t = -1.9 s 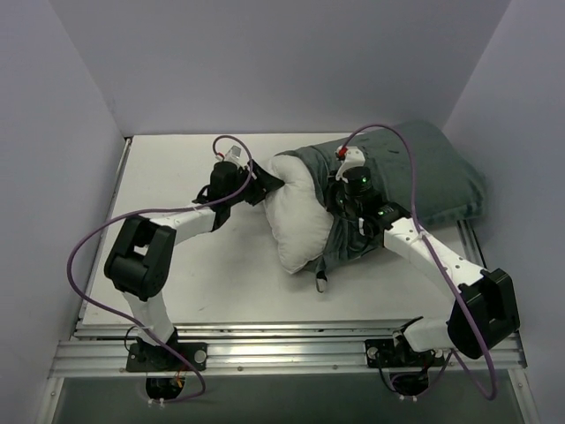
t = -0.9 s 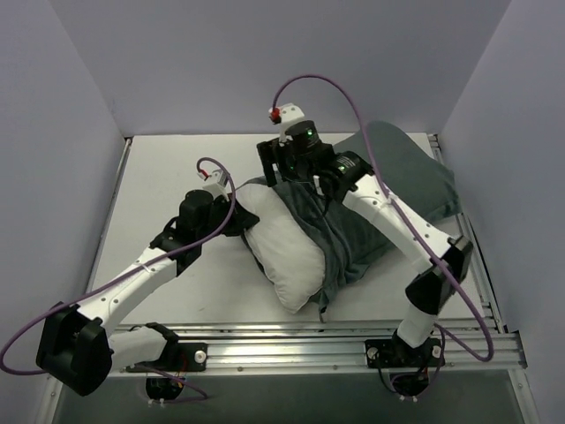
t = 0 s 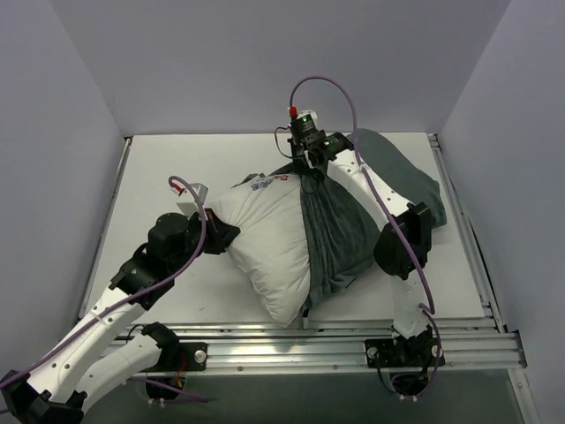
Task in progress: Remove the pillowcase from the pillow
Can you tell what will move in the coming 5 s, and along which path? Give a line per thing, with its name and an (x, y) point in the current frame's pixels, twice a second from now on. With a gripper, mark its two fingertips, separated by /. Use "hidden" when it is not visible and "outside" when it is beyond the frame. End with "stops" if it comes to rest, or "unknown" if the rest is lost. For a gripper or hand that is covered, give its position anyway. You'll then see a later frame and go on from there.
white pillow: (317, 222) (314, 224) (319, 217) (315, 205) (308, 199) (307, 197) (308, 195) (310, 188) (311, 188) (305, 189) (291, 201)
dark green pillowcase: (358, 210) (353, 213) (349, 209) (342, 199) (336, 191) (334, 190) (337, 188) (342, 180) (343, 179) (345, 175) (329, 177)
robot's left gripper: (237, 229)/(237, 229) (231, 226)/(231, 226) (233, 212)/(233, 212) (218, 201)/(222, 200) (216, 215)/(242, 214) (234, 258)/(258, 261) (262, 260)/(262, 260) (267, 244)/(267, 244) (264, 243)/(264, 243) (252, 228)/(252, 228) (221, 234)/(221, 234)
robot's right gripper: (302, 168)/(304, 168) (288, 170)/(300, 168) (316, 194)/(343, 189) (306, 199)/(330, 197) (298, 189)/(323, 187) (294, 190)/(322, 187) (299, 206)/(328, 200) (282, 247)/(310, 236) (280, 254)/(304, 247) (324, 226)/(327, 227) (351, 211)/(353, 212)

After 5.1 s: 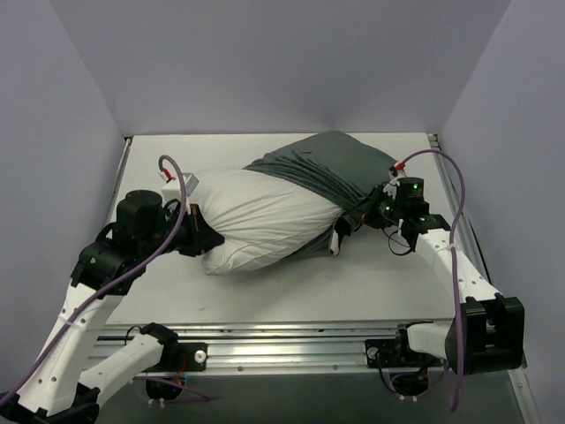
white pillow: (290, 202) (293, 225) (294, 225) (308, 231) (310, 232) (310, 233) (306, 237) (291, 254) (284, 253) (282, 244) (271, 238)
dark green pillowcase: (327, 178) (330, 183) (331, 184) (337, 185) (339, 185) (342, 185) (346, 190) (361, 217) (361, 216) (361, 211) (348, 201)
robot's left gripper: (220, 237)/(220, 237) (194, 251)/(219, 257) (216, 202)/(243, 202) (239, 236)/(264, 237) (260, 235)/(260, 235) (257, 234)/(257, 234) (252, 231)/(252, 231) (228, 234)/(228, 234) (218, 226)/(218, 226) (213, 204)/(244, 209) (252, 231)/(279, 248)
robot's right gripper: (350, 213)/(352, 214) (353, 214)/(374, 218) (297, 171)/(325, 165) (294, 199)/(322, 192) (293, 200)/(321, 193) (261, 192)/(288, 176) (289, 176)/(292, 175) (364, 156)/(367, 157) (361, 160)/(369, 163) (362, 192)/(391, 199) (344, 217)/(369, 224)

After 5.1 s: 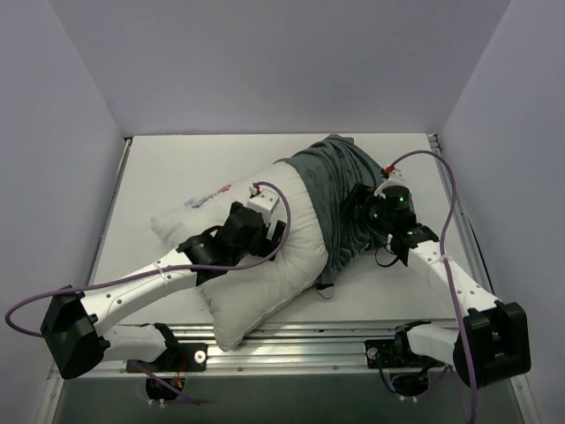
white pillow: (268, 236) (258, 216) (258, 216) (257, 213) (251, 203) (251, 199) (240, 213) (219, 212) (211, 175) (200, 206) (198, 217)
dark green pillowcase: (345, 199) (335, 185) (337, 183) (340, 178) (337, 170) (359, 173) (392, 185) (414, 175) (390, 137) (357, 189) (352, 210)
robot's left gripper: (248, 227)/(276, 240) (271, 219)/(296, 239) (276, 233)/(297, 254) (283, 235)/(283, 235) (258, 213)/(258, 213) (225, 192)/(225, 192) (174, 198)/(174, 198) (179, 170)/(179, 170) (189, 144)/(189, 144) (150, 215)/(184, 209) (124, 220)/(161, 212)
robot's right gripper: (337, 207)/(361, 213) (320, 190)/(345, 194) (321, 195)/(349, 198) (316, 218)/(344, 219) (343, 193)/(346, 194) (378, 167)/(381, 169) (446, 164)/(448, 167) (453, 90)/(456, 93) (411, 68)/(414, 69) (367, 207)/(369, 209) (365, 232)/(386, 244)

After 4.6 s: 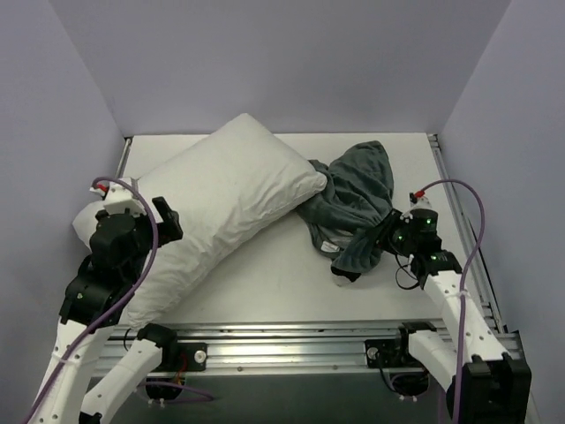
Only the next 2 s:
robot's left gripper: (141, 219)/(176, 212) (117, 218)/(156, 210) (73, 213)/(117, 202) (7, 243)/(57, 224) (16, 240)/(65, 220)
robot's right gripper: (368, 231)/(373, 234) (372, 216)/(399, 228) (436, 167)/(478, 187) (479, 181)/(528, 205) (487, 185)/(536, 210)

